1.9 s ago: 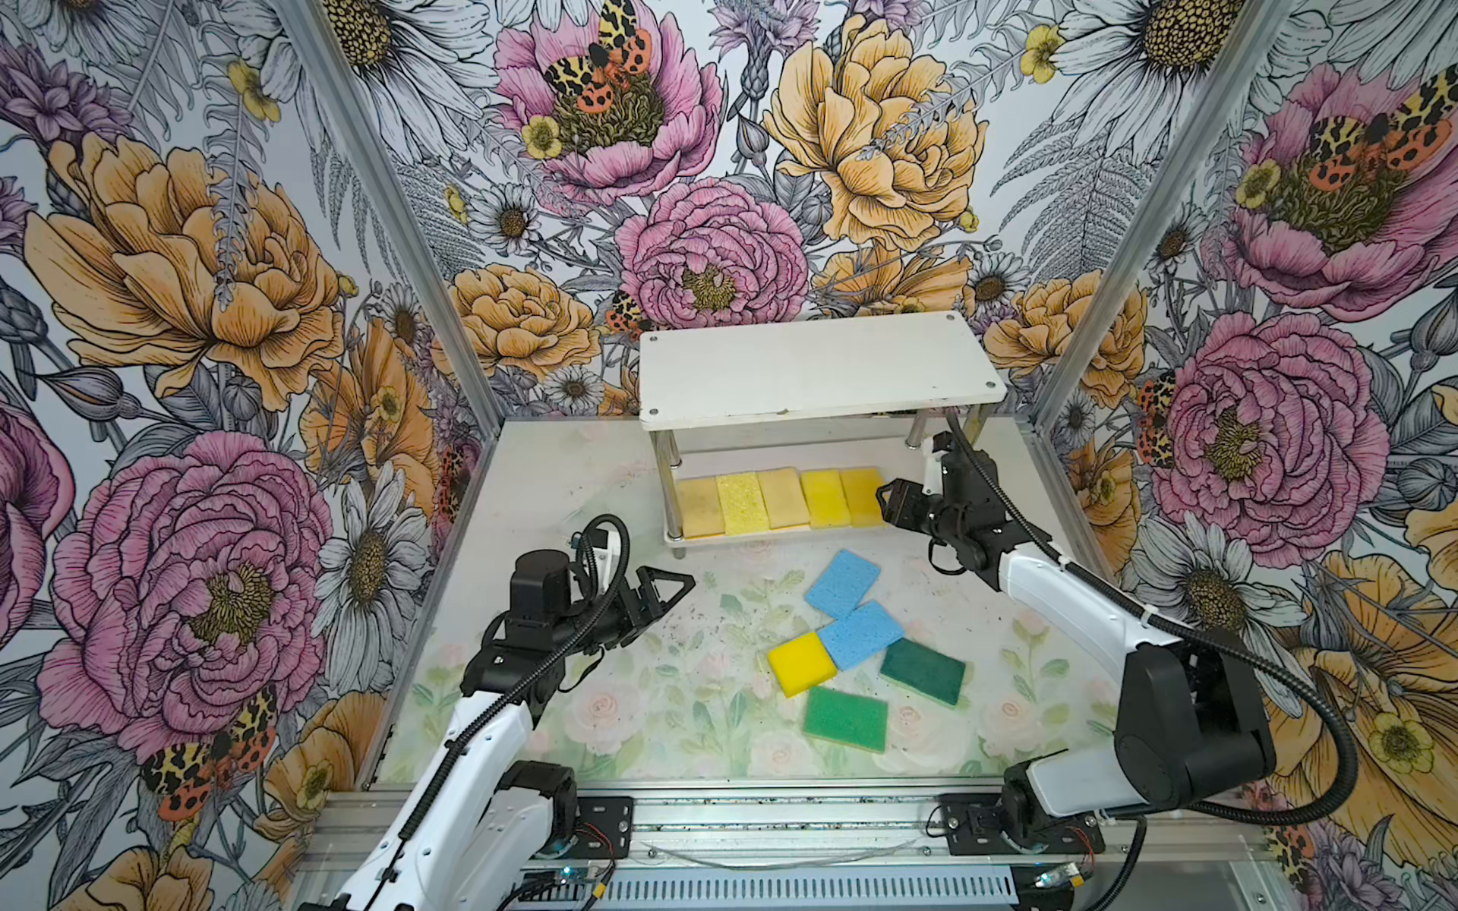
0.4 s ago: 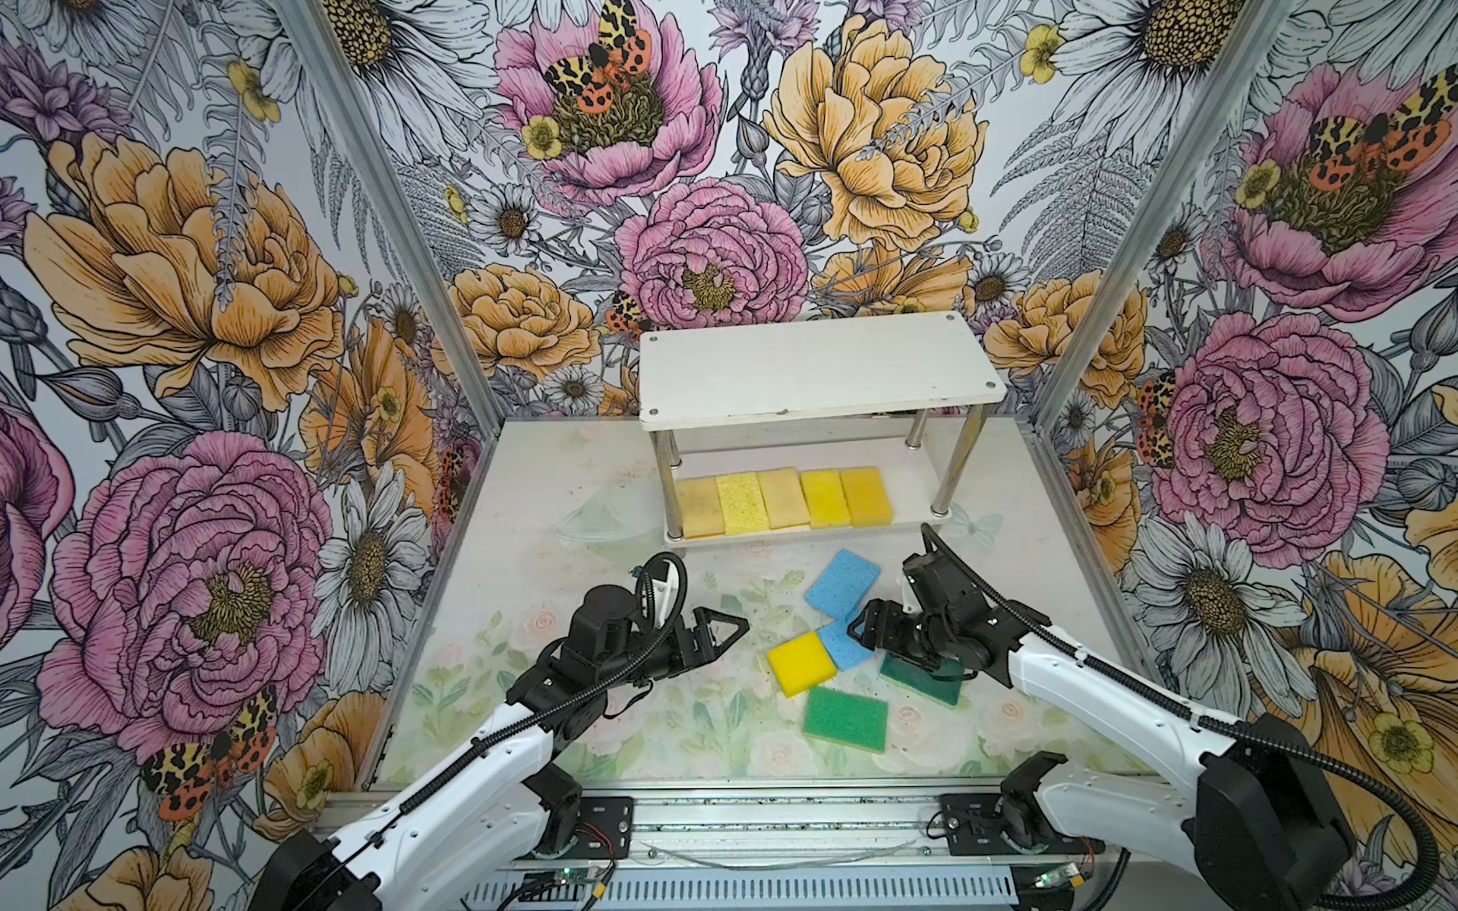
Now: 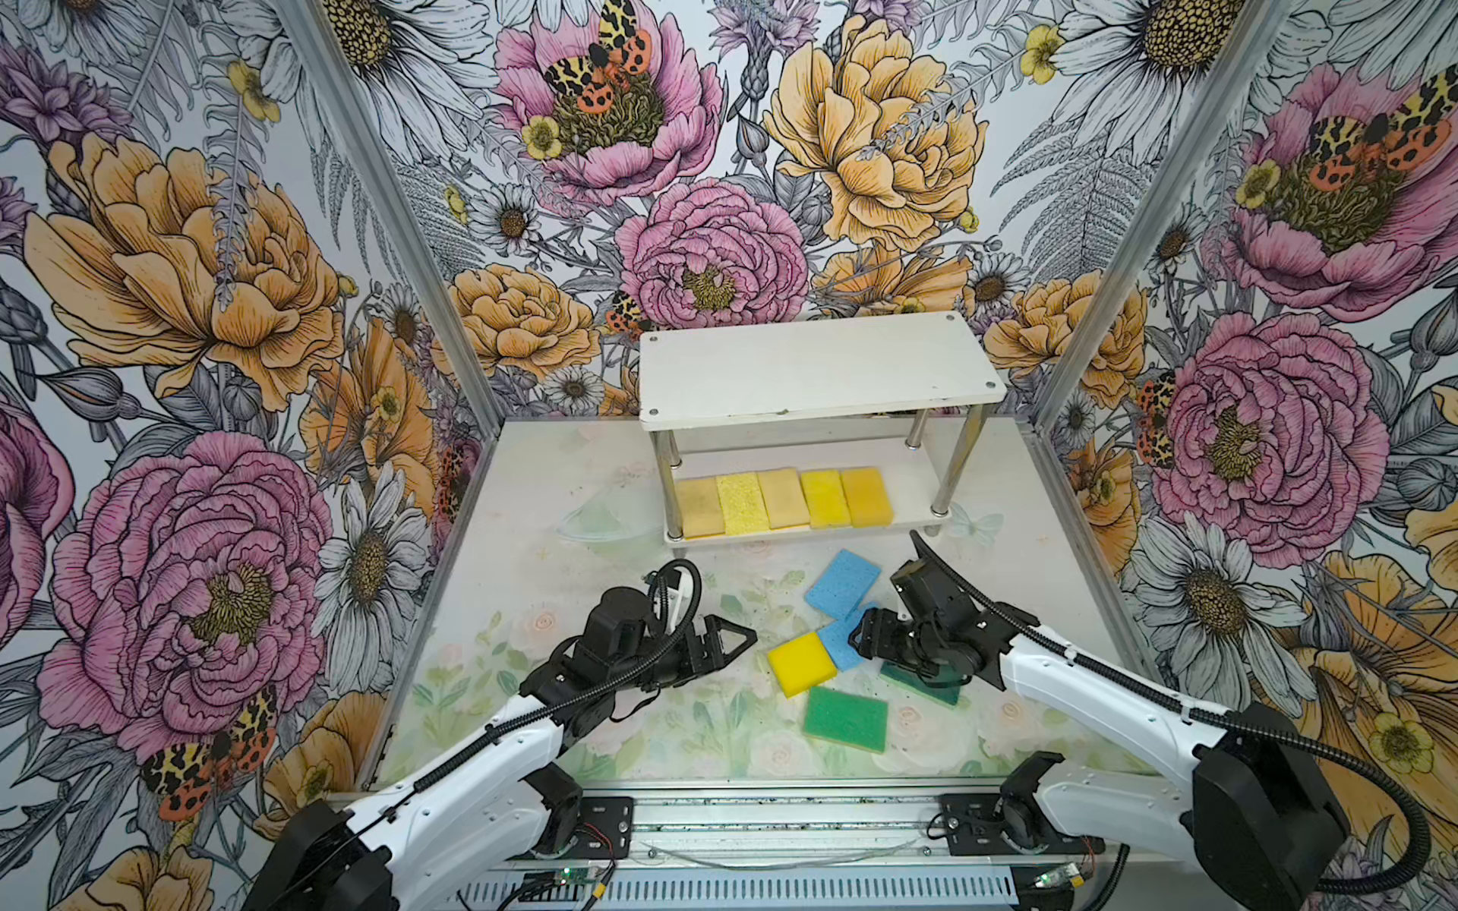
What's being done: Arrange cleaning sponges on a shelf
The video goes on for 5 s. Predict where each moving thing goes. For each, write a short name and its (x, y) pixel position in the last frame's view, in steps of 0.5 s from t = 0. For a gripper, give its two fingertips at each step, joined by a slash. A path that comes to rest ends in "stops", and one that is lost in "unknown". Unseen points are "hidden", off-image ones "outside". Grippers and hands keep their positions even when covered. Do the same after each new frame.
light blue sponge: (841, 583) (841, 583) (841, 583) (834, 583) (828, 583) (820, 585) (809, 597) (799, 604) (791, 607) (790, 603) (795, 588)
robot's left gripper: (721, 652)/(755, 637) (714, 641)/(749, 621) (707, 633)/(739, 609) (707, 629)/(740, 606) (705, 630)/(737, 606) (720, 618)/(748, 594) (774, 605)/(793, 586) (774, 598)/(793, 576) (785, 581)/(795, 565) stops
robot's right gripper: (850, 640)/(887, 653) (858, 593)/(887, 604) (850, 586)/(876, 596) (852, 580)/(873, 589) (859, 584)/(861, 584) (836, 588)/(837, 589) (822, 602)/(822, 602) (818, 588)/(819, 588) (804, 589)/(805, 589) (807, 587)/(807, 587) (810, 577)/(821, 580)

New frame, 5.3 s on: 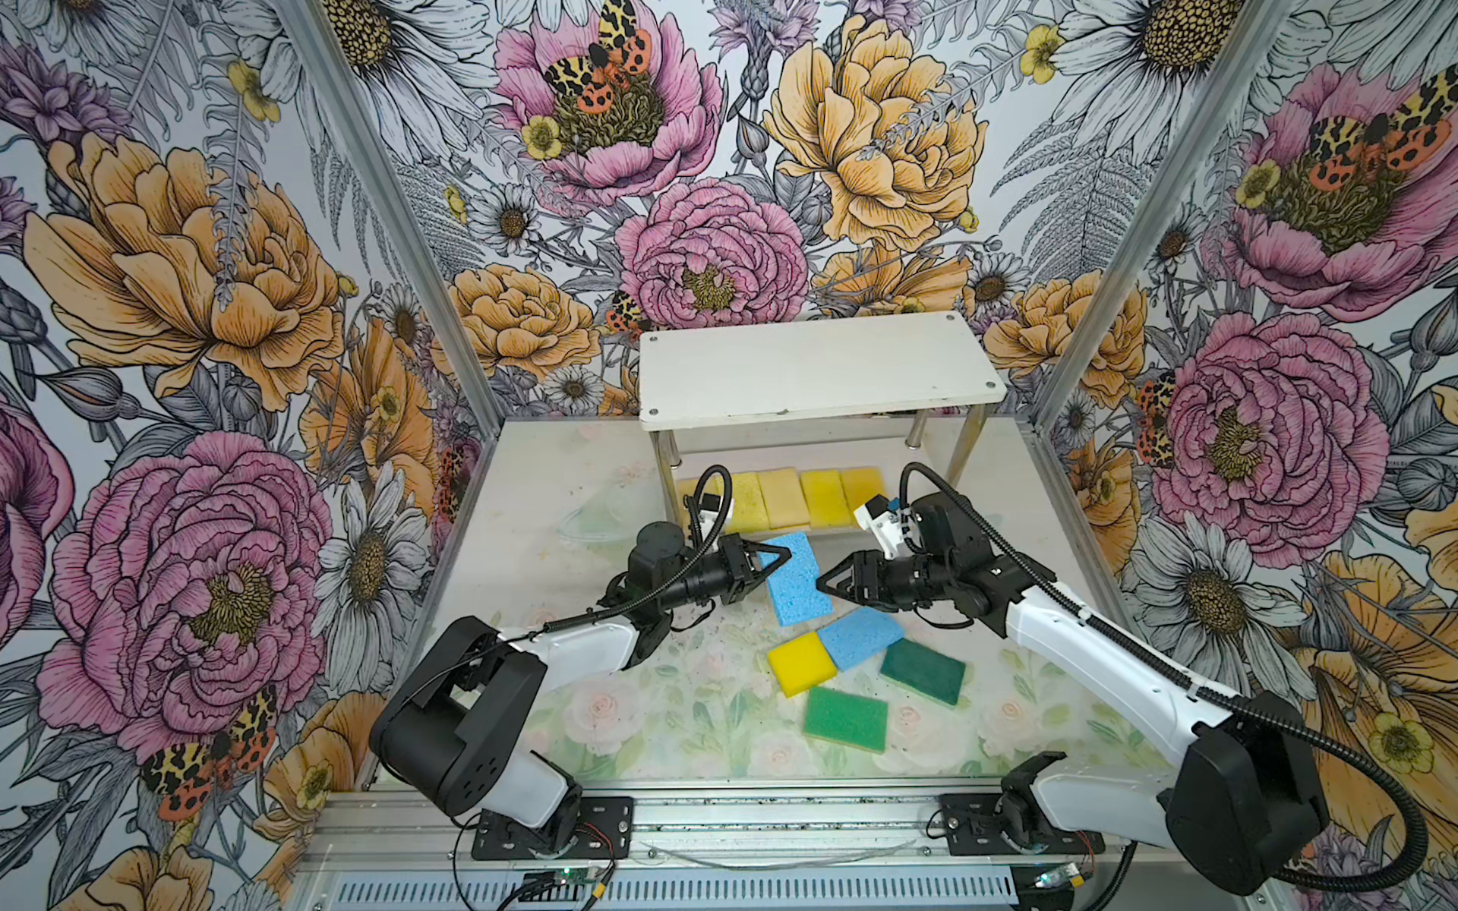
light blue sponge: (795, 578) (800, 577) (798, 576) (818, 554) (845, 520) (835, 484) (766, 417) (689, 355) (679, 363) (674, 370) (673, 378)
robot's left gripper: (790, 557)/(791, 555) (795, 554)/(797, 552) (792, 553)/(794, 551) (773, 554)/(785, 539) (707, 551)/(723, 533) (646, 555)/(664, 535) (633, 567)/(651, 544) (628, 578)/(646, 553) stops
robot's right gripper: (817, 585)/(836, 591) (817, 600)/(829, 604) (821, 602)/(823, 602) (830, 590)/(831, 591) (877, 541)/(878, 541) (853, 542)/(854, 542) (787, 442)/(788, 442) (717, 385)/(717, 386) (701, 400)/(702, 401) stops

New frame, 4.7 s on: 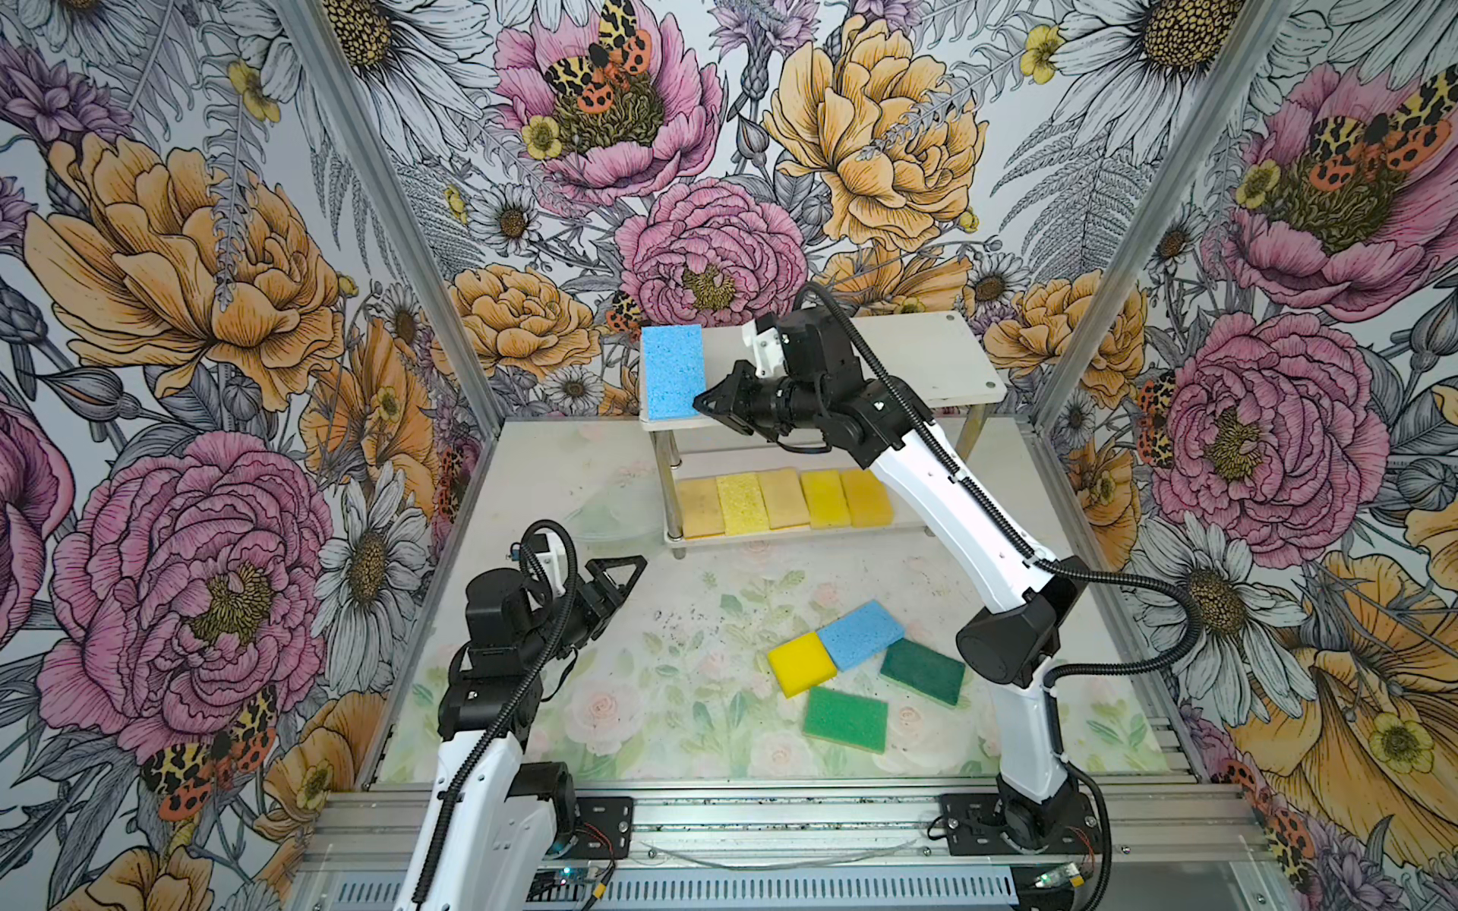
robot's left gripper: (625, 588)/(643, 561) (621, 588)/(639, 561) (618, 590)/(636, 562) (618, 593)/(636, 565) (619, 593)/(636, 565) (633, 599)/(653, 571) (681, 615)/(712, 593) (720, 630)/(757, 613) (713, 620)/(749, 601) (702, 615)/(737, 595) (701, 616)/(736, 595)
robot's right gripper: (696, 402)/(697, 403) (691, 403)/(699, 408) (686, 392)/(696, 399) (676, 388)/(700, 403) (681, 386)/(713, 398) (693, 419)/(733, 417) (870, 547)/(904, 557) (878, 643)/(903, 664) (860, 637)/(878, 656) (852, 644)/(868, 661) (855, 651)/(856, 652)

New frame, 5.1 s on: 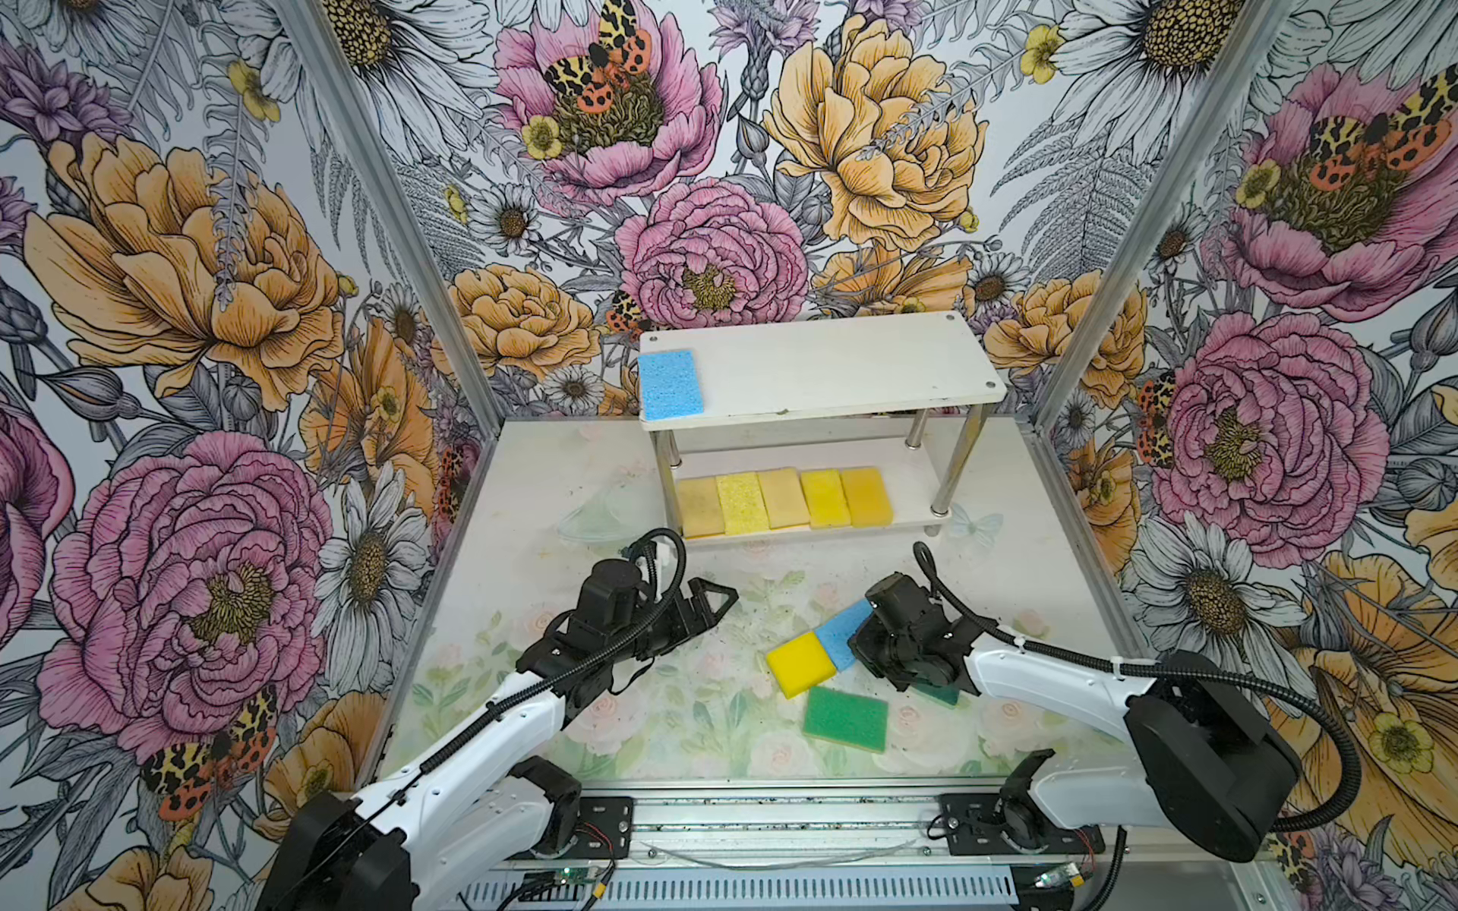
light blue sponge: (852, 631) (841, 584) (762, 581) (748, 598) (747, 595) (733, 583) (730, 580) (741, 555) (751, 530) (742, 451) (732, 368)
robot's left gripper: (701, 616)/(735, 595) (699, 609)/(729, 586) (720, 593)/(737, 568) (740, 584)/(743, 580) (741, 582)/(742, 581) (722, 567)/(723, 566) (719, 567)/(720, 566) (715, 567)/(719, 563) (657, 572)/(672, 549) (655, 591)/(669, 566) (650, 597)/(665, 571)
robot's right gripper: (855, 651)/(856, 652) (851, 604)/(852, 605) (777, 593)/(778, 593) (765, 612)/(765, 612) (762, 605)/(775, 607) (758, 609)/(773, 611) (750, 619)/(761, 620) (753, 618)/(754, 618) (777, 573)/(778, 573) (780, 452)/(781, 451) (760, 398)/(761, 398)

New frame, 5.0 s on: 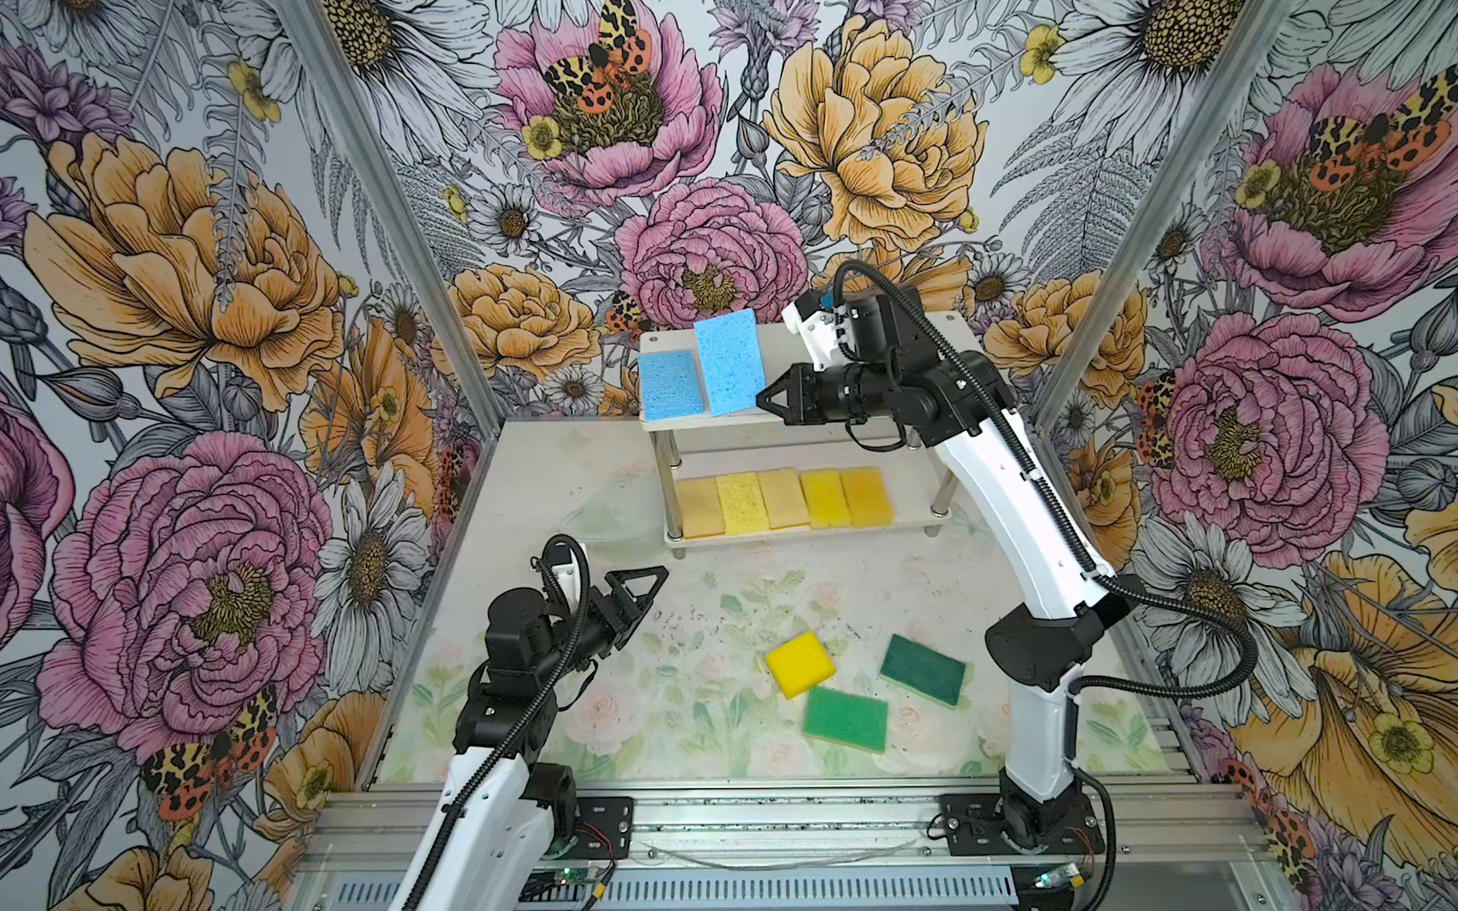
robot's left gripper: (650, 597)/(665, 571) (649, 605)/(663, 578) (647, 608)/(661, 580) (646, 608)/(660, 580) (644, 610)/(657, 581) (644, 610)/(657, 581) (693, 634)/(716, 611) (754, 650)/(795, 638) (754, 643)/(797, 632) (739, 634)/(780, 620) (733, 630)/(774, 614)
robot's right gripper: (762, 398)/(763, 398) (761, 397)/(762, 398) (751, 398)/(766, 399) (750, 380)/(770, 384) (738, 375)/(758, 380) (736, 372)/(757, 378) (817, 418)/(845, 419) (894, 659)/(930, 682) (896, 669)/(924, 707) (906, 666)/(928, 696) (913, 673)/(914, 674)

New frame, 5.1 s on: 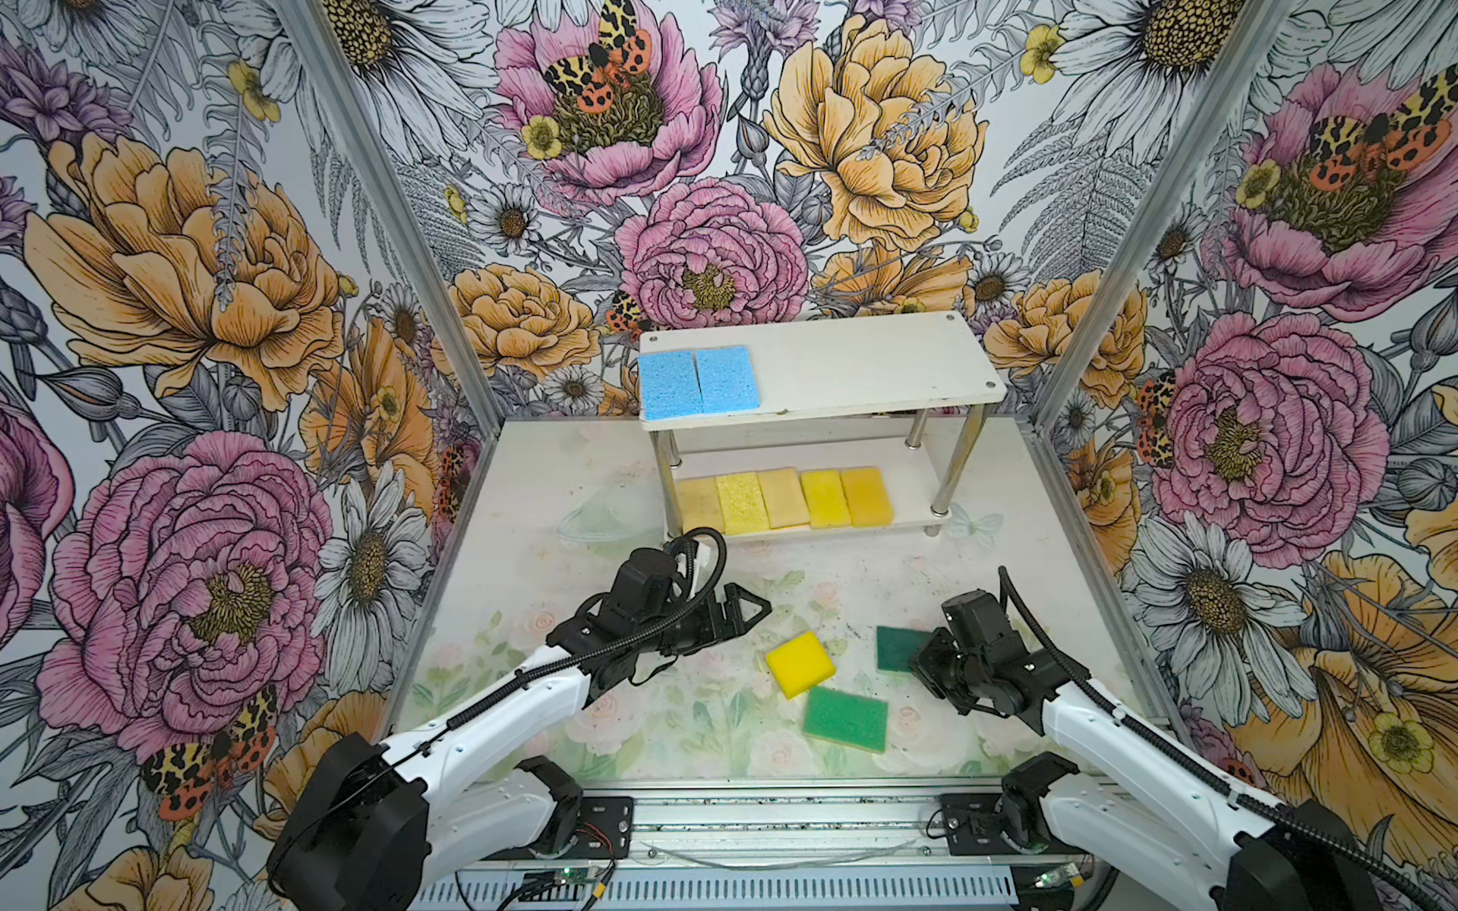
dark green sponge: (916, 651) (916, 651) (909, 645) (872, 618) (811, 598) (767, 611) (752, 599) (726, 579) stops
robot's left gripper: (730, 624)/(769, 608) (721, 625)/(759, 608) (709, 631)/(746, 611) (708, 629)/(742, 609) (748, 619)/(774, 598) (772, 604)/(775, 602) (746, 591)/(748, 588) (713, 568)/(714, 565) stops
robot's right gripper: (912, 667)/(912, 668) (902, 653)/(921, 678) (900, 658)/(913, 673) (891, 639)/(891, 640) (814, 618)/(815, 619) (795, 627)/(796, 627) (790, 591)/(813, 595) (764, 607)/(787, 610) (743, 607)/(761, 608) stops

